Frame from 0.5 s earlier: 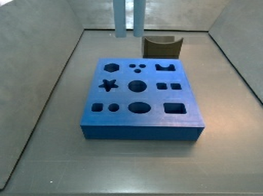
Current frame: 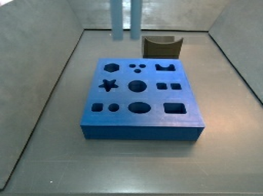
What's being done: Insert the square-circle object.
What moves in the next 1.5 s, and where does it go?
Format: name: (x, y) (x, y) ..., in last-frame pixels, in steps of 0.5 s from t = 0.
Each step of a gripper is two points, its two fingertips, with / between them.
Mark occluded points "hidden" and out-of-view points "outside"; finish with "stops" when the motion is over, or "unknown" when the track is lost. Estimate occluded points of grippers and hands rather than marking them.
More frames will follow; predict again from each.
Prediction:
blue square-circle peg: (126, 3) (99, 30) (95, 63) (103, 75)
robot gripper: outside (73, 10)/(120, 10) (72, 52)/(115, 55) (83, 68)/(122, 70)

